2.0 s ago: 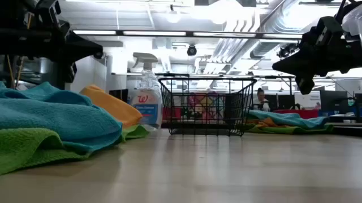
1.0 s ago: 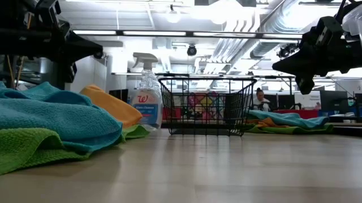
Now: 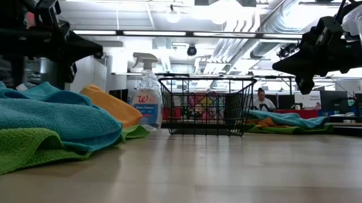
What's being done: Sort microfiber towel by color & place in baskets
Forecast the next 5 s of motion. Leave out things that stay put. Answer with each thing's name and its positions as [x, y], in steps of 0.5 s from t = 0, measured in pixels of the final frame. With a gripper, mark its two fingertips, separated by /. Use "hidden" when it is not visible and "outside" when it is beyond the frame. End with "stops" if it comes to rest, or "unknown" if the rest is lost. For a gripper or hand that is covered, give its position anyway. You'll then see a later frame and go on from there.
robot's left gripper: [103, 49]/[103, 49] [103, 50]/[103, 50] [103, 50]/[103, 50] [103, 49]/[103, 49] [103, 50]/[103, 50] [103, 49]/[103, 49] [103, 49]/[103, 49] [106, 34]/[106, 30] [101, 61]/[105, 57] [95, 80]/[98, 81] [89, 91]/[92, 91]

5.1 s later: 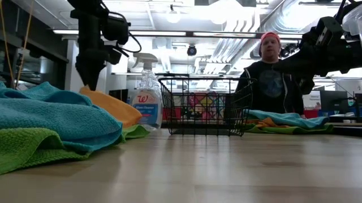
orange towel: [109, 107] [112, 77] [99, 48] [35, 32] [16, 53] [6, 67] hidden [8, 68] hidden hidden hidden
robot's left gripper: [90, 91]/[93, 91] [92, 82]/[92, 82] outside outside outside outside outside outside outside outside outside

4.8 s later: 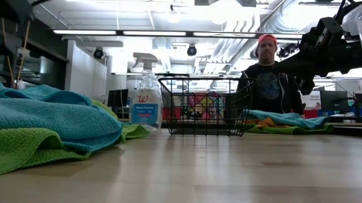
robot's left gripper: outside [11, 33]/outside [82, 44]/[73, 36] [104, 52]/[103, 46] [131, 40]/[135, 31] [145, 24]/[150, 12] [140, 27]/[146, 16] [134, 37]/[138, 28] [136, 35]/[140, 26] [138, 32]/[141, 22] [140, 14]/[143, 4]
robot's right gripper: [273, 68]/[273, 68] [273, 68]/[273, 68] [273, 68]/[273, 68] [273, 68]/[273, 69] [273, 68]/[273, 68] [271, 57]/[271, 57] [261, 40]/[261, 40] [259, 78]/[261, 79] [257, 98]/[270, 102] [260, 115]/[270, 116] [264, 87]/[264, 87]

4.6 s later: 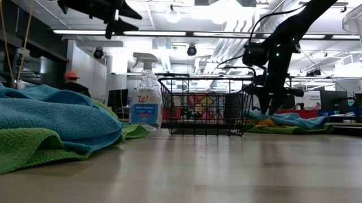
blue towel: [286, 118] [286, 118] [286, 118] [274, 100] [254, 69] [234, 38] [210, 62] [209, 89] [207, 116] stops
robot's left gripper: [139, 27]/[142, 18] [140, 15]/[143, 5] [141, 16]/[143, 5] [141, 16]/[143, 5] [141, 13]/[143, 3] [140, 12]/[143, 2] [140, 8]/outside [140, 8]/outside [140, 8]/outside [140, 12]/[143, 2] [140, 12]/[142, 2]
robot's right gripper: [262, 116]/[268, 116] [264, 82]/[264, 82] [252, 101]/[266, 104] [257, 116]/[270, 117] [265, 87]/[265, 87] [242, 1]/[242, 1] [210, 17]/[210, 17] [214, 57]/[214, 57] [212, 50]/[217, 59] [254, 77]/[266, 82] [265, 114]/[282, 117]

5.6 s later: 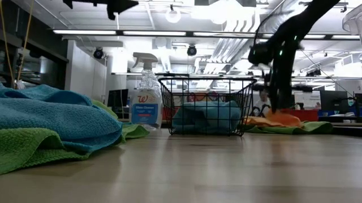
orange towel: [275, 120] [268, 89] [276, 41] [280, 6] [222, 8] [217, 10] [225, 11] [84, 24] [10, 25] [9, 16] [10, 55]
robot's left gripper: [138, 1]/outside outside outside outside outside outside outside outside outside outside outside
robot's right gripper: [273, 113]/[274, 113] [261, 36]/[261, 36] outside outside outside outside outside outside outside outside outside

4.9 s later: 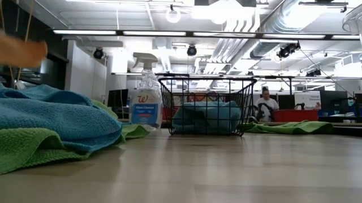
orange towel: [11, 51] [6, 70] [3, 82] [3, 83] [3, 83] hidden hidden hidden hidden hidden hidden
robot's left gripper: outside outside outside outside outside outside [85, 45]/[94, 41] [99, 91]/[111, 89] [90, 116]/[102, 117] [95, 123]/[98, 123] [110, 74]/[110, 74]

